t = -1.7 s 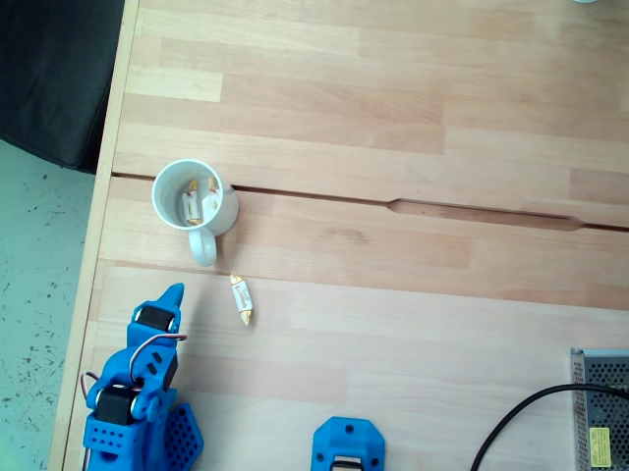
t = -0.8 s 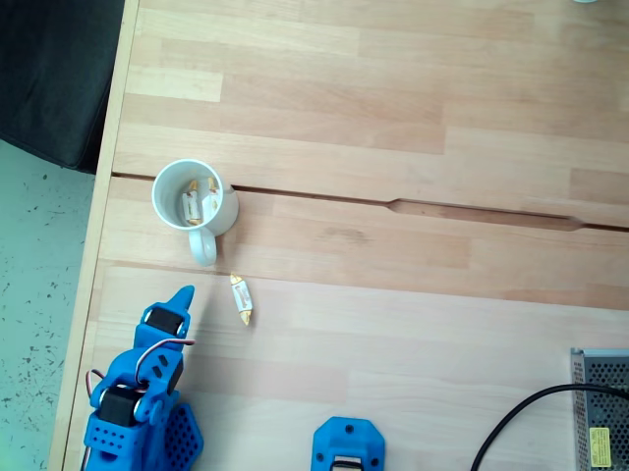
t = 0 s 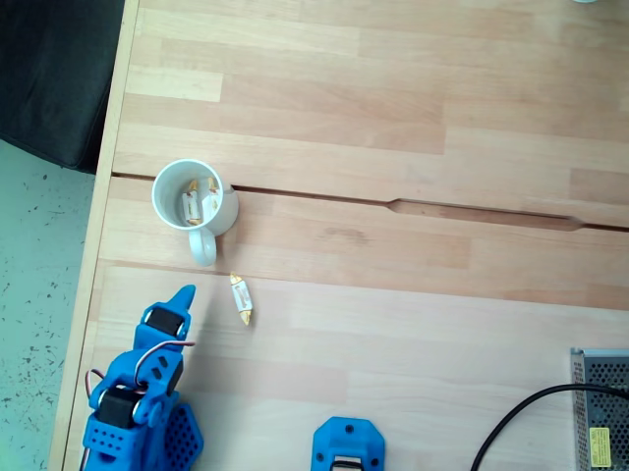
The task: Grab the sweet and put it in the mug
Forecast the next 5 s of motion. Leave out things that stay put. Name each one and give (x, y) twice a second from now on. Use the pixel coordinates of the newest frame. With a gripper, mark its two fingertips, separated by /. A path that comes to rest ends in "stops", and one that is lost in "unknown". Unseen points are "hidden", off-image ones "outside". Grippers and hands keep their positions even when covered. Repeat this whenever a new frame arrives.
gripper: (190, 282)/(190, 282) (172, 271)/(172, 271) (196, 299)/(196, 299) (212, 327)/(212, 327) (224, 313)/(224, 313) (238, 297)/(238, 297) (236, 300)/(236, 300) (225, 309)/(237, 299) (221, 298)/(232, 287) (223, 297)/(234, 286) (233, 294)/(244, 283)

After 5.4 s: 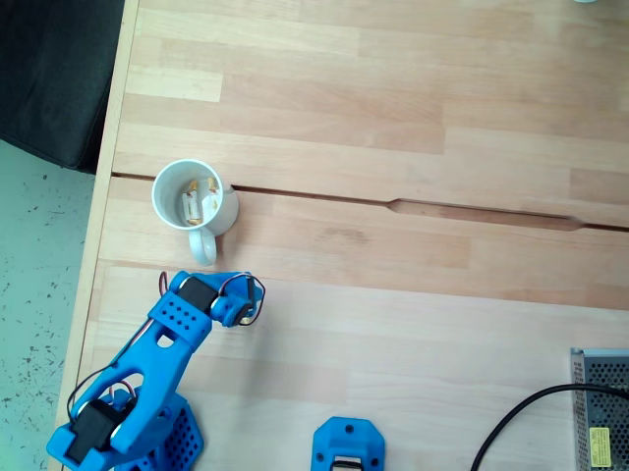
white and gold wrapped sweet: (242, 297) (242, 297) (242, 297) (243, 296) (243, 295) (224, 250) (165, 201) (180, 199) (181, 197) hidden (192, 217)
gripper: (231, 298)/(243, 287) (231, 298)/(243, 287) (229, 306)/(240, 295) (229, 305)/(236, 299) (230, 302)/(236, 296) (220, 262)/(225, 256) (164, 209)/(166, 201) (177, 210)/(179, 202) (178, 207)/(184, 190) (175, 210)/(181, 192) (153, 254)/(153, 254)

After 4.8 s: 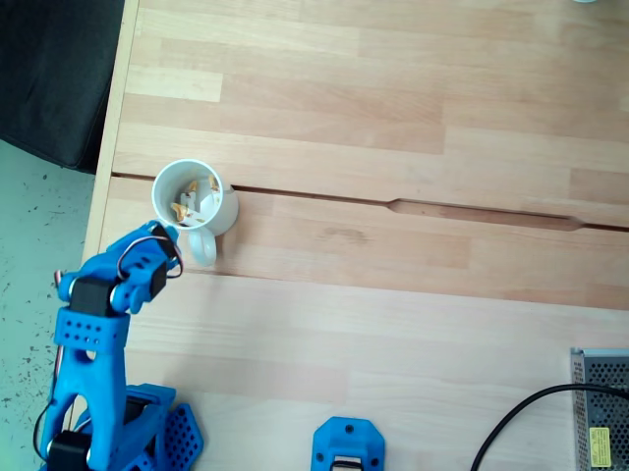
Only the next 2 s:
gripper: (164, 230)/(164, 230) (142, 270)/(142, 270) (148, 283)/(148, 283) (150, 276)/(150, 276) (150, 276)/(150, 276)

